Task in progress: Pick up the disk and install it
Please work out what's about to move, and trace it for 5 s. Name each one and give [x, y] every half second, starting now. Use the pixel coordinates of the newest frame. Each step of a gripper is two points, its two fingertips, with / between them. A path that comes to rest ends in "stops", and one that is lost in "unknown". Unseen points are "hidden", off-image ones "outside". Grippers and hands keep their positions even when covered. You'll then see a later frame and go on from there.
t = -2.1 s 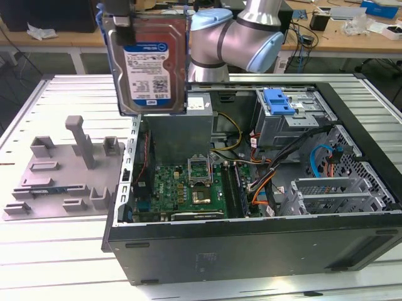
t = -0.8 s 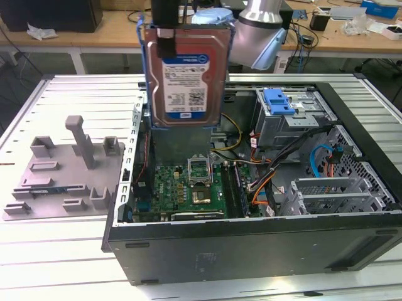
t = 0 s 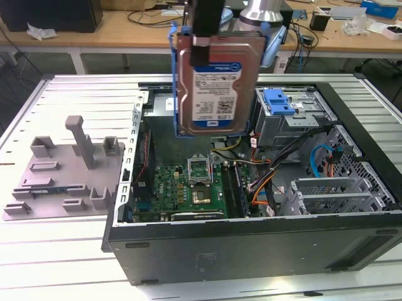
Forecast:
hard disk in blue caddy: [215, 87] [233, 91] [244, 96] [249, 102] [252, 106] [255, 111] [257, 113] [258, 115] [258, 114] [258, 114] [262, 116]
gripper: [195, 59]/[198, 69] [218, 64]/[221, 75] [226, 68]/[231, 80] [231, 73]/[235, 86] [234, 78]/[238, 91] [236, 82]/[241, 96] [238, 86]/[243, 100] stops

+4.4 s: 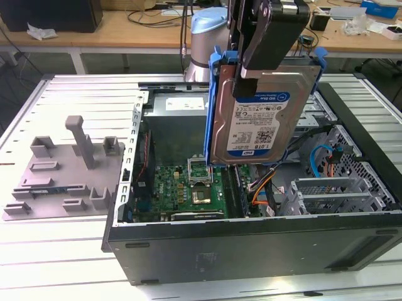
hard disk in blue caddy: [258, 114] [261, 116] [265, 117] [268, 119] [279, 120] [293, 120] [313, 122] [331, 124] [347, 124] [362, 124] [371, 124]
gripper: [238, 86]/[243, 100] [238, 86]/[243, 101] [241, 88]/[246, 104] [248, 90]/[253, 107] [263, 91]/[269, 107] [277, 92]/[284, 109] [298, 94]/[306, 111] [316, 95]/[325, 112] [334, 95]/[345, 112] [354, 95]/[366, 112] [362, 95]/[374, 112]

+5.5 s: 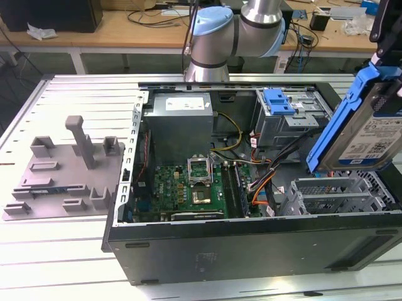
hard disk in blue caddy: [378, 125] [378, 126] [377, 127] [376, 127] [376, 128] [375, 130] [373, 132] [371, 135] [369, 137] [367, 140] [366, 142]
gripper: [367, 96]/[379, 113] [367, 97]/[380, 113] [367, 97]/[380, 113] [367, 97]/[380, 113] [366, 100]/[378, 117] [364, 102]/[376, 119] [363, 105]/[374, 121] [361, 107]/[372, 124] [359, 111]/[370, 128] [357, 114]/[368, 130] [355, 116]/[366, 133]

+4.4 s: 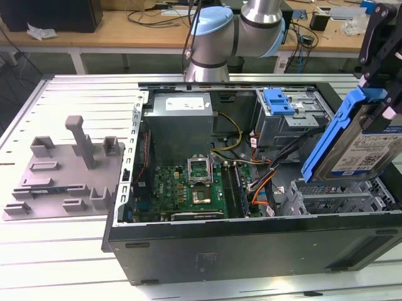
hard disk in blue caddy: [367, 139] [366, 141] [365, 143] [363, 145] [362, 147] [361, 148] [360, 150] [359, 151] [358, 153] [356, 155] [355, 157]
gripper: [357, 113]/[368, 130] [356, 115]/[367, 132] [354, 118]/[365, 135] [353, 120]/[364, 136] [352, 122]/[362, 139] [351, 124]/[361, 140] [350, 125]/[361, 142] [350, 126]/[360, 143] [350, 128]/[360, 145] [348, 130]/[358, 147] [347, 133]/[356, 149]

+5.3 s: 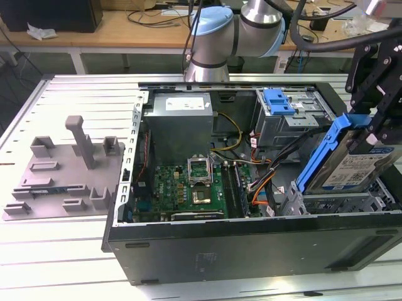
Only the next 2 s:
hard disk in blue caddy: [354, 159] [352, 161] [350, 164] [347, 166] [345, 169]
gripper: [346, 134]/[355, 151] [344, 137]/[353, 154] [342, 141]/[351, 157] [340, 144]/[349, 160] [338, 147]/[346, 163]

